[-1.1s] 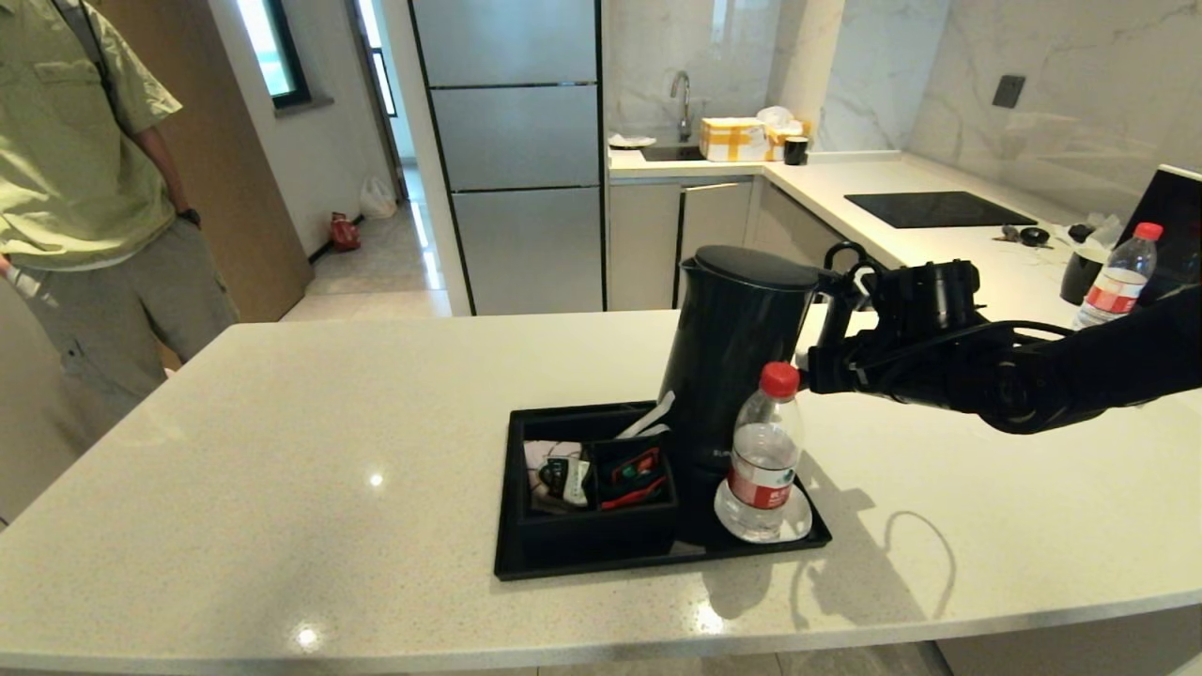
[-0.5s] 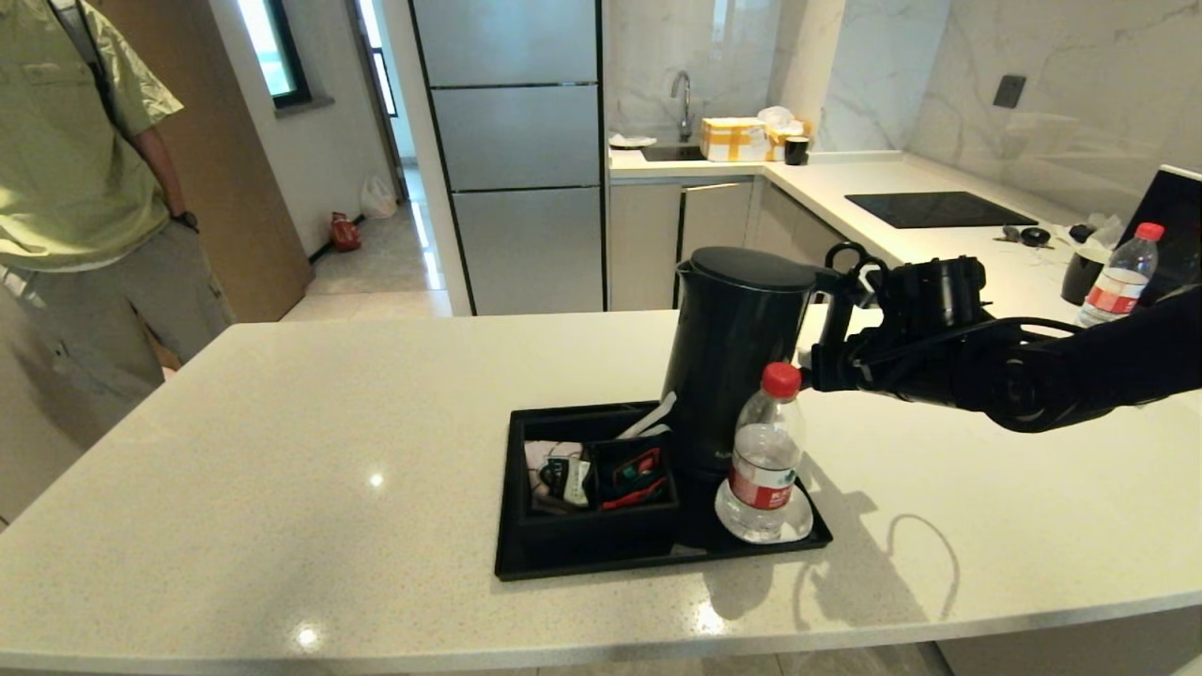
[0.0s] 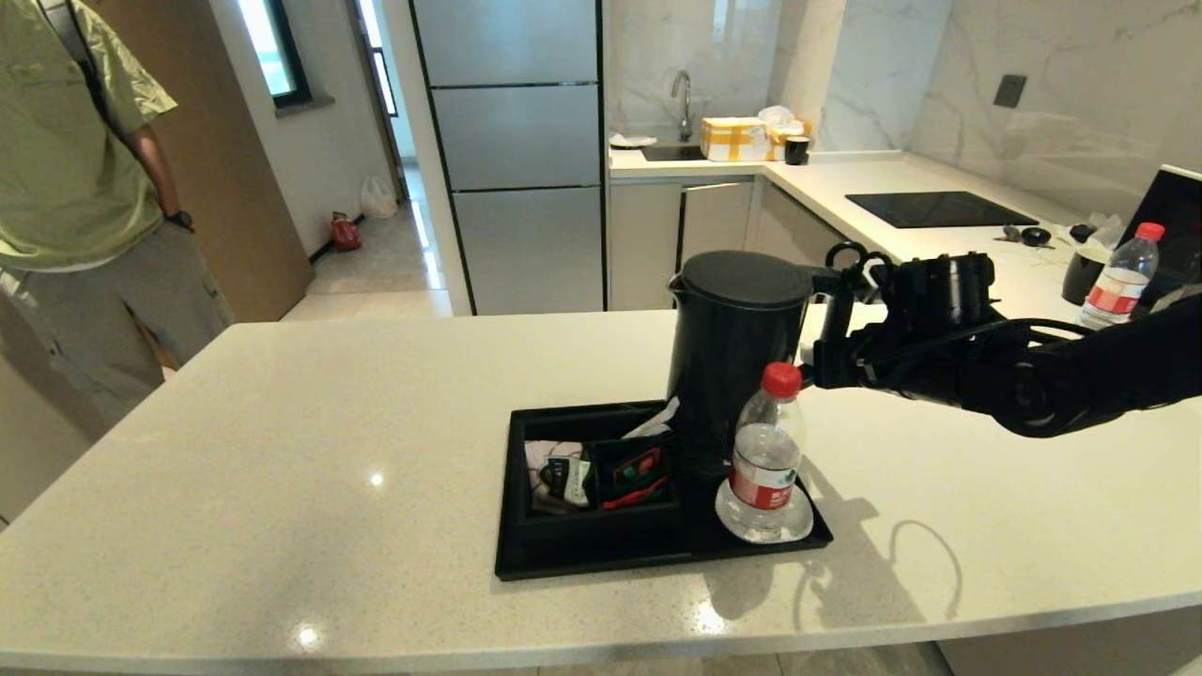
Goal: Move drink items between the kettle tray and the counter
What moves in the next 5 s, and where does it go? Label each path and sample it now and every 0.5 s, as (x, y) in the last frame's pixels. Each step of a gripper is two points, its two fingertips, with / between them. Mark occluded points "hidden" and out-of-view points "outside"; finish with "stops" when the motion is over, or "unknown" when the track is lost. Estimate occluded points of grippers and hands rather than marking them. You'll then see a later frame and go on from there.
robot's right gripper: (803, 358)/(818, 356) (800, 361)/(814, 358) (798, 363)/(812, 361) (797, 363)/(811, 361) (802, 361)/(816, 359) (801, 362)/(815, 360) (801, 364)/(816, 362) (801, 364)/(815, 362) (783, 360)/(831, 354) (780, 355)/(843, 347) (791, 356)/(860, 349)

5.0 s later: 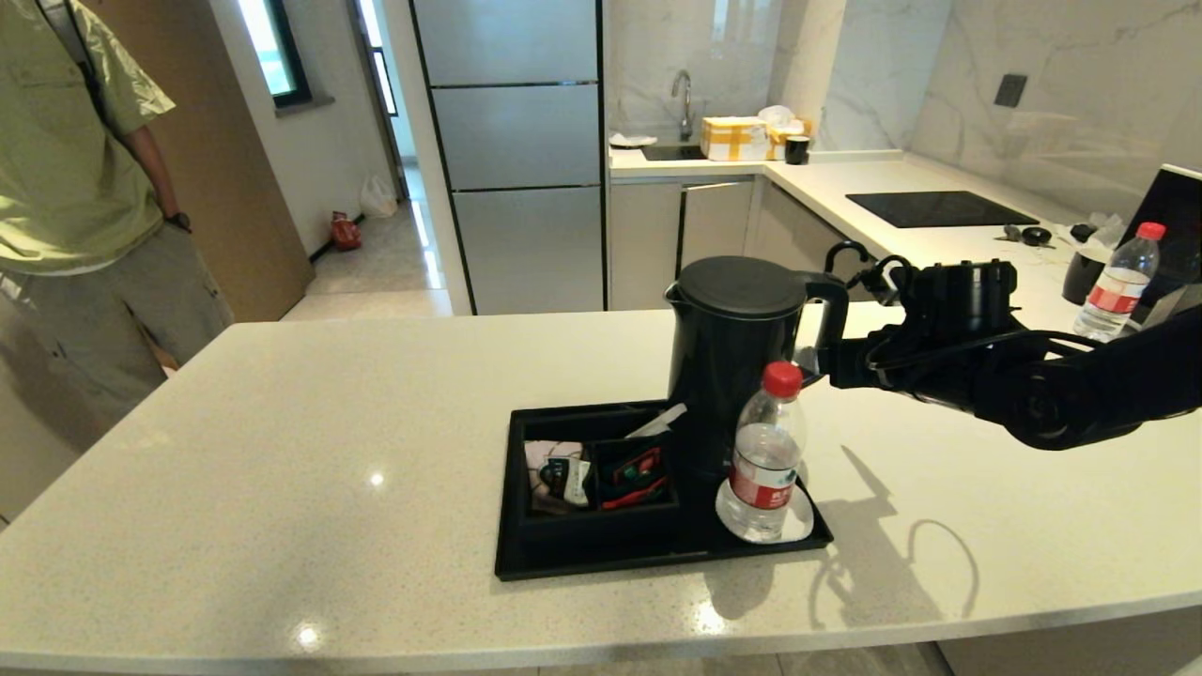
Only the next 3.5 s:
robot's right gripper: (791, 356)/(860, 349) (809, 349)/(884, 345) (932, 304)/(976, 306) outside outside outside outside outside

